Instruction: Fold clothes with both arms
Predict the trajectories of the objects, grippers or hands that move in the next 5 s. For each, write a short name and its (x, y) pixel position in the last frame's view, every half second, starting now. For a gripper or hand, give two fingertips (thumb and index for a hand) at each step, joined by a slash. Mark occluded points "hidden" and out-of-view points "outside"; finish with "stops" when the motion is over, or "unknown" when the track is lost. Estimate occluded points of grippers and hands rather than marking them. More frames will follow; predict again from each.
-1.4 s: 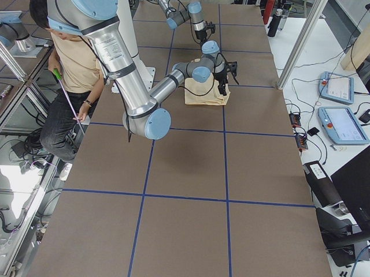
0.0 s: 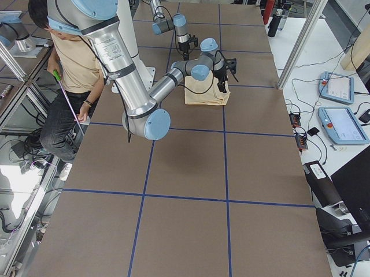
pale yellow shirt: (206, 85) (206, 84) (205, 82) (207, 80) (223, 74) stops
green-handled reacher stick: (69, 102) (69, 102) (68, 103) (68, 104) (69, 102) (68, 108) (65, 116) (63, 124) (62, 133) (60, 142) (61, 143)
hand on the left: (61, 76)/(57, 81) (61, 76)/(57, 81) (62, 77)/(57, 82) (62, 77)/(57, 82) (63, 76)/(59, 81) (63, 79)/(58, 83) (62, 84)/(57, 88) (61, 89)/(56, 92) (62, 96)/(55, 99) (62, 104)/(55, 107) (62, 107)/(56, 110)
hand on the right: (76, 116)/(78, 122) (76, 116)/(78, 122) (76, 116)/(78, 122) (76, 116)/(78, 122) (76, 116)/(78, 122) (76, 115)/(78, 122) (76, 114)/(77, 121) (76, 112)/(76, 120) (74, 111)/(75, 117) (72, 109)/(73, 115) (71, 108)/(73, 114)
robot's left gripper: (188, 65)/(188, 68) (187, 66)/(187, 66) (195, 60)/(195, 60) (220, 53)/(220, 53) (245, 57)/(245, 57) (251, 50)/(251, 53) (251, 39)/(249, 47) (250, 39)/(247, 46) stops
robot's right gripper: (226, 81)/(225, 93) (226, 81)/(225, 93) (225, 81)/(224, 93) (224, 81)/(223, 92) (224, 80)/(222, 92) (221, 78)/(220, 90) (219, 75)/(216, 85) (212, 79)/(210, 84) (210, 81)/(209, 85) stops

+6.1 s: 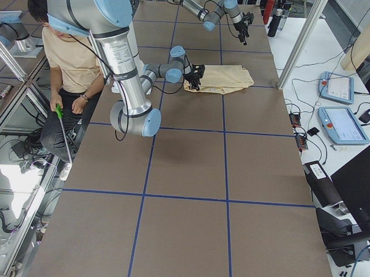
green-handled reacher stick: (64, 134) (64, 134) (57, 138) (45, 145) (17, 126) (22, 135) (32, 140) (44, 143) (56, 145) (60, 145) (61, 143)
hand on the left: (62, 107)/(56, 111) (62, 107)/(56, 111) (61, 107)/(55, 110) (60, 106)/(54, 108) (56, 103)/(54, 108) (57, 104)/(55, 108) (59, 105)/(55, 109) (60, 107)/(55, 110) stops
robot's right gripper: (199, 90)/(198, 90) (195, 86)/(194, 89) (194, 75)/(193, 83) (189, 78)/(192, 83) (188, 79)/(191, 82) (188, 80)/(190, 81) (188, 80)/(189, 81) (187, 81)/(188, 82) (187, 82)/(187, 82) (184, 87)/(185, 87) (179, 88)/(179, 89)

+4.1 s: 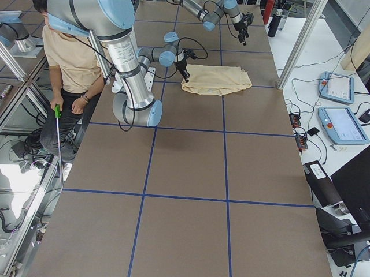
green-handled reacher stick: (60, 146) (60, 145) (62, 142) (66, 138) (70, 133) (73, 129) (76, 124) (78, 121) stops
hand on the left: (61, 109)/(55, 111) (61, 109)/(55, 111) (63, 107)/(57, 109) (67, 103)/(60, 107) (70, 100)/(64, 105) (66, 79)/(61, 80) (60, 53)/(56, 48) (57, 38)/(54, 31) stops
hand on the right: (72, 107)/(73, 113) (72, 107)/(73, 113) (71, 106)/(72, 113) (69, 103)/(72, 112) (67, 101)/(71, 110) (68, 102)/(73, 112) (70, 104)/(76, 114) (72, 106)/(78, 115) stops
robot's left gripper: (247, 39)/(245, 46) (247, 39)/(245, 46) (246, 39)/(244, 46) (237, 42)/(235, 47) (210, 49)/(209, 52) (189, 57)/(188, 61) (186, 64)/(186, 67) (182, 67)/(182, 70) stops
robot's right gripper: (187, 82)/(187, 82) (183, 88)/(183, 88) (180, 85)/(180, 89) (193, 78)/(193, 88) (199, 84)/(201, 95) (201, 89)/(203, 101) stops

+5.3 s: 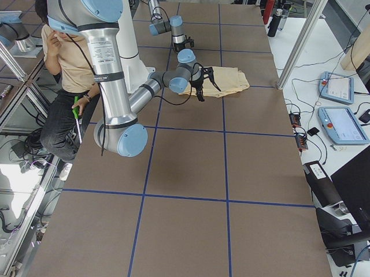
pale yellow shirt: (213, 81) (213, 81) (213, 81) (213, 81) (213, 81) (213, 81) (211, 81) (206, 80) (201, 79) (197, 79) (201, 81)
robot's left gripper: (183, 68)/(183, 70) (183, 69)/(183, 69) (183, 69)/(183, 69) (183, 69)/(183, 69) (183, 69)/(183, 69) (183, 69)/(183, 69) (183, 69)/(183, 69) (183, 68)/(183, 68) (180, 61)/(180, 61) (174, 49)/(174, 49) (183, 54)/(183, 54)
robot's right gripper: (202, 89)/(203, 101) (203, 87)/(202, 98) (199, 80)/(197, 90) (197, 84)/(194, 92) (195, 87)/(193, 94) (195, 90)/(193, 95) (194, 91)/(194, 93) (192, 90)/(192, 91) (181, 83)/(181, 84) (174, 80)/(174, 80) (185, 82)/(185, 82)

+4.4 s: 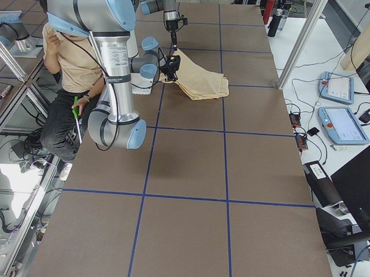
pale yellow shirt: (197, 78) (200, 81) (204, 83) (208, 85) (210, 86) stops
hand on the left: (57, 37)/(54, 31) (57, 37)/(54, 31) (56, 37)/(53, 31) (55, 38)/(52, 32) (53, 44)/(47, 39) (51, 50)/(44, 46) (51, 53)/(44, 49) (51, 55)/(45, 53) (50, 54)/(42, 54) stops
robot's left gripper: (175, 50)/(175, 50) (180, 53)/(180, 53) (197, 56)/(197, 56) (215, 60)/(215, 60) (223, 65)/(224, 66) (225, 55)/(226, 61) (225, 51)/(225, 57) (225, 51)/(225, 57) (225, 51)/(225, 56) (224, 50)/(224, 56) (221, 43)/(220, 48)
robot's right gripper: (174, 80)/(174, 80) (182, 82)/(182, 82) (198, 84)/(198, 84) (211, 89)/(211, 89) (219, 93)/(218, 95) (219, 77)/(217, 86) (209, 80)/(209, 88) (211, 86)/(212, 88) (224, 90)/(224, 90) (234, 87)/(235, 91) (238, 82)/(241, 92)

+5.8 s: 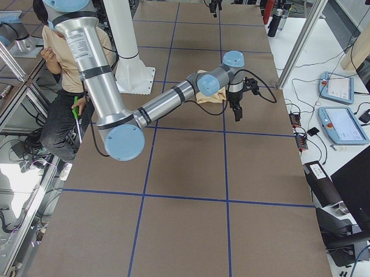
hand on the left: (51, 51)/(43, 50) (57, 47)/(52, 45) (58, 50)/(54, 48) (59, 55)/(55, 52) (62, 66)/(59, 64) (72, 89)/(68, 95) (76, 99)/(72, 107) (77, 100)/(74, 108) (76, 101)/(73, 109) (76, 103)/(72, 110) (75, 104)/(71, 110)
robot's left gripper: (220, 2)/(215, 9) outside outside outside outside stops
robot's right gripper: (227, 123)/(233, 137) (196, 169)/(198, 188) (184, 175)/(184, 195) (191, 165)/(190, 184) (190, 170)/(188, 188) (188, 170)/(186, 189) (188, 170)/(186, 189) (188, 170)/(186, 189) (189, 170)/(186, 188) (189, 168)/(187, 187) (190, 167)/(188, 185)

